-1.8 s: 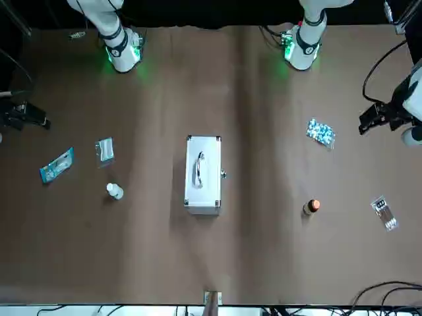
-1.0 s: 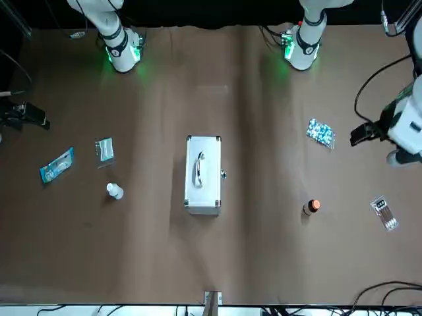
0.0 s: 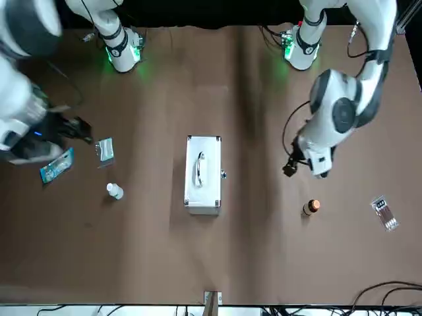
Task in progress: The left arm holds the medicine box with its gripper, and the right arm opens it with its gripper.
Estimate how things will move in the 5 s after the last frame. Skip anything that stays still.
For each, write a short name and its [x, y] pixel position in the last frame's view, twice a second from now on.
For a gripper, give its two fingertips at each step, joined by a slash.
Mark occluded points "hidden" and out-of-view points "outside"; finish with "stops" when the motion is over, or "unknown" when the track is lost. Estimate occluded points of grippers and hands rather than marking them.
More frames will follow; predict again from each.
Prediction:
left gripper: [90, 143]/[92, 138] [148, 158]/[149, 150] [175, 161]/[177, 153] [195, 161]/[196, 154] [200, 162]/[204, 155] [202, 163]/[207, 157] [203, 163]/[210, 158] [202, 163]/[209, 160] [200, 165]/[208, 162] stops
right gripper: [289, 176]/[284, 170] [266, 181]/[261, 175] [252, 186]/[247, 180] [239, 192]/[235, 186] [230, 191]/[226, 185] [227, 190]/[223, 184] [226, 188]/[222, 181] [225, 186]/[222, 180] stops

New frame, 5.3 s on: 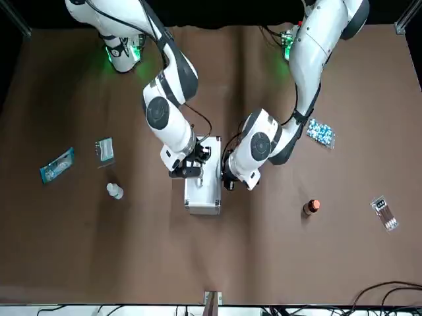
silver medicine box with hinged lid: [202, 174] [202, 173] [201, 172] [198, 171] [196, 171] [195, 171] stops
left gripper: [200, 164]/[204, 163] [195, 161]/[198, 159] [190, 159]/[191, 155] [174, 160]/[175, 156] [170, 160]/[171, 156] [167, 161]/[168, 158] [160, 174]/[160, 171] [157, 179]/[157, 172] [120, 184]/[119, 177] [86, 161]/[86, 155] [52, 134]/[53, 128]
right gripper: [225, 185]/[222, 180] [225, 185]/[222, 180] [225, 185]/[222, 180] [225, 185]/[222, 180] [225, 185]/[222, 180] [225, 185]/[222, 180] [225, 185]/[222, 180] [225, 185]/[222, 180] [225, 185]/[222, 180] [226, 189]/[223, 183] [228, 194]/[224, 188]

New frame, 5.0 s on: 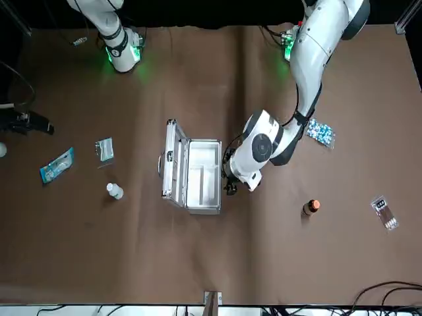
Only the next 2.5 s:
left gripper: [52, 134]/[53, 128] [50, 130]/[52, 124] [48, 127]/[50, 121] stops
right gripper: [228, 194]/[224, 188] [248, 189]/[243, 183] [267, 184]/[263, 178] [299, 173]/[296, 167] [340, 156]/[338, 149] [357, 148]/[355, 142]

